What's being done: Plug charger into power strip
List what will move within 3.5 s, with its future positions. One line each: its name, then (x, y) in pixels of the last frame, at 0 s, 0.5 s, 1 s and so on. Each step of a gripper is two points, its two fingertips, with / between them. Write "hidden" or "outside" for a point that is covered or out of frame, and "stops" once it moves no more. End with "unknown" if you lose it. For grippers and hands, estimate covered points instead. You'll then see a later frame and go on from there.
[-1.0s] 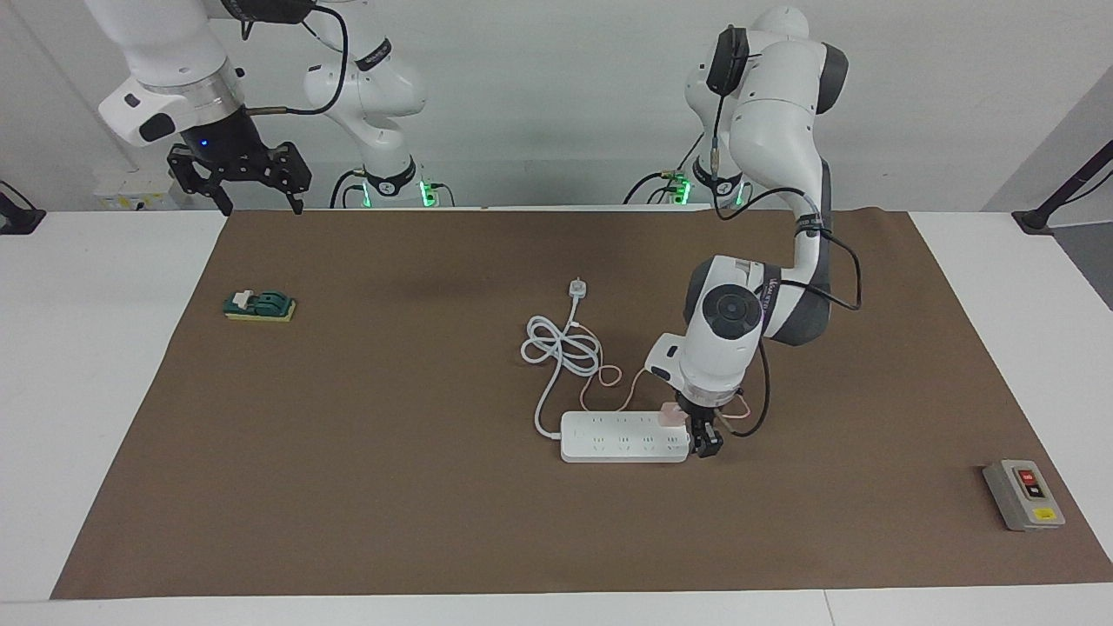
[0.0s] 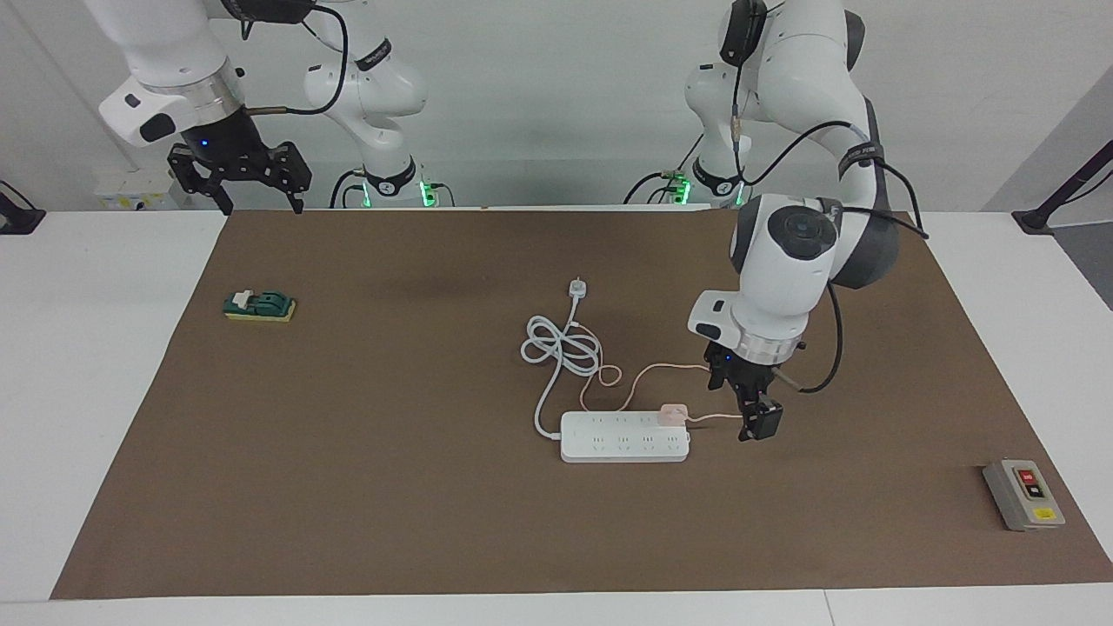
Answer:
robot's left gripper: (726, 377)/(758, 422) (785, 311)/(837, 351) (852, 280)/(918, 298) (884, 250)/(951, 257) (877, 239)/(937, 236) (852, 207)/(911, 205) (846, 209)/(905, 207) (843, 214)/(902, 213)

